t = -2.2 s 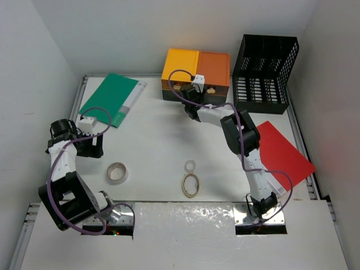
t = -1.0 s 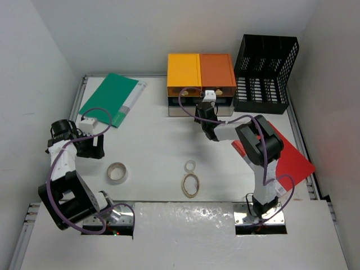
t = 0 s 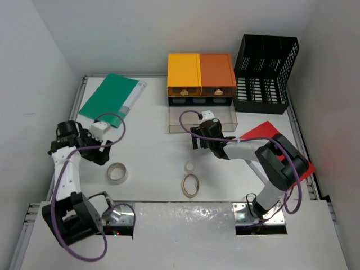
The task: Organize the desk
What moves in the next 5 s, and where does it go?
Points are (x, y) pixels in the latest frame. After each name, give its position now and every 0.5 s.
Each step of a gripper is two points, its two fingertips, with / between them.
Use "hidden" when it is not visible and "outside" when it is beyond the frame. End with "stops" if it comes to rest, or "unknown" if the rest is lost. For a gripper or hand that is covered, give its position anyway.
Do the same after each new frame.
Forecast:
wide tape roll: (117, 173) (117, 173) (118, 172) (127, 148) (128, 144) (128, 142) (129, 141) (135, 142) (153, 142) (167, 119) (178, 113)
robot's left gripper: (95, 151)/(109, 159) (108, 168)/(115, 174) (113, 167)/(113, 167) (120, 142)/(121, 142) (124, 141)/(125, 142) (122, 139)/(123, 139) (123, 137)/(124, 137) (123, 137)/(132, 144) (115, 122)/(132, 132) (108, 120)/(127, 128) (109, 127)/(128, 134)
robot's right gripper: (195, 140)/(211, 136) (197, 144)/(213, 139) (198, 143)/(214, 137) (170, 141)/(182, 131) (135, 142)/(144, 132) (130, 141)/(140, 134) (135, 131)/(137, 130) (141, 133)/(142, 133) (159, 135)/(160, 135) (177, 107)/(178, 106) (189, 111)/(190, 111)

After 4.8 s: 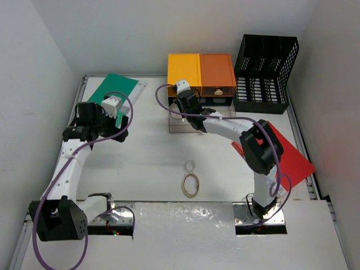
wide tape roll: (178, 111) (180, 115) (181, 118) stops
small clear tape roll: (190, 166) (190, 166) (190, 166) (190, 166) (190, 166) (190, 166) hidden hidden hidden hidden (203, 121)
robot's right gripper: (185, 106)/(186, 105) (189, 111)/(190, 111) (187, 115)/(190, 114) (182, 114)/(196, 107) (180, 120)/(197, 110) (184, 172)/(197, 158) (182, 171)/(193, 160) (187, 168)/(191, 164) (183, 138)/(189, 133) (197, 116)/(204, 113) (197, 122)/(211, 116)

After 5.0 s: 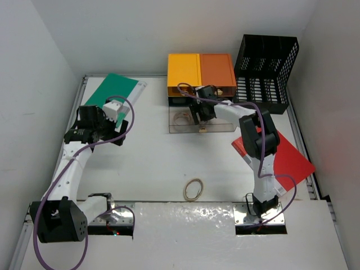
clear drawer with gold knob: (202, 119) (202, 119) (202, 119) (202, 119) (202, 119) (202, 119) (202, 119) (203, 118) (204, 118) (204, 116) (202, 107)
wide tape roll: (182, 119) (182, 119) (182, 119) (182, 119) (182, 119) (182, 119) (182, 119) (183, 119) (183, 119) (183, 116) (182, 107)
small clear tape roll: (203, 121) hidden (204, 121) (204, 121) hidden (204, 121) (204, 121) (205, 121) (205, 121) (205, 118) (203, 109)
thin beige tape roll: (193, 190) (193, 190) (193, 190) (191, 186) (196, 132) (217, 113) (220, 114) (219, 115) (217, 114) (216, 112) (213, 104)
robot's right gripper: (197, 122)/(211, 116) (195, 118)/(211, 111) (199, 184)/(208, 172) (198, 180)/(200, 178) (203, 131)/(204, 130) (228, 107)/(228, 107) (231, 115)/(231, 115) (226, 115)/(232, 115) (218, 108)/(228, 107) (220, 134)/(220, 134) (211, 124)/(211, 124)

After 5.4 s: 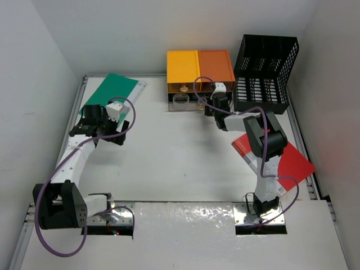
clear drawer with gold knob: (200, 100) (199, 92) stops
green folder: (113, 99) (113, 99) (113, 99) (113, 99) (113, 99) (113, 97) (114, 95) (114, 93) stops
robot's left gripper: (107, 131)/(125, 138) (107, 129)/(125, 134) (103, 125)/(113, 128) (100, 124)/(107, 129) (103, 120)/(110, 126) (105, 117)/(111, 122) (110, 116)/(116, 121) (114, 108)/(119, 112) (116, 116)/(120, 120) (117, 113)/(121, 117) (120, 110)/(123, 113)
robot's right gripper: (206, 107)/(206, 107) (205, 97)/(205, 97) (204, 100)/(204, 100) (198, 100)/(198, 100) (198, 102)/(198, 102) stops

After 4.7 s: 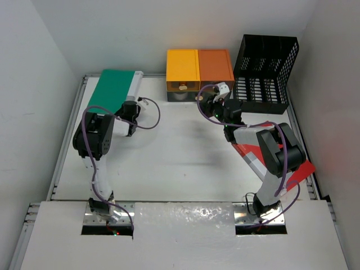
green folder: (115, 92) (114, 91) (114, 91) (114, 90) (114, 90) (113, 89) (113, 89) (120, 99) (128, 120) (126, 127) (123, 130)
robot's left gripper: (119, 112)/(123, 116) (120, 110)/(124, 113) (122, 110)/(126, 113) (122, 108)/(126, 112) (123, 108)/(127, 111) (123, 106)/(125, 108) (125, 108)/(125, 108) (121, 107)/(121, 108) (112, 126)/(113, 127) (115, 138)/(116, 139) (104, 116)/(114, 128)
robot's right gripper: (198, 103)/(199, 102) (198, 103)/(199, 102) (198, 103)/(199, 103) (198, 104)/(198, 104) (198, 105)/(198, 104) (197, 105)/(198, 105) (197, 107)/(198, 107) (185, 114)/(190, 107) (153, 135)/(153, 116) (132, 134)/(132, 119) (130, 135)/(130, 132)

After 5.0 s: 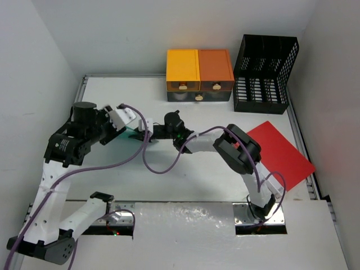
green folder: (123, 130) (148, 96) (209, 46) (276, 45) (268, 49) (260, 52) (255, 55) (253, 55) (252, 53) (254, 52) (257, 49)
robot's left gripper: (107, 121)/(114, 130) (63, 79)/(96, 84) (84, 94)/(111, 99) (97, 106)/(121, 112) (103, 114)/(124, 121) (103, 116)/(123, 123) stops
robot's right gripper: (129, 135)/(129, 133) (157, 97)/(158, 95) (220, 50)/(222, 49) (277, 47)/(280, 47) (266, 57)/(269, 57) (264, 51)/(267, 51) (257, 59)/(259, 59) (255, 63)/(257, 63) (255, 59)/(257, 59) (256, 58)/(259, 59) (260, 56)/(262, 56)

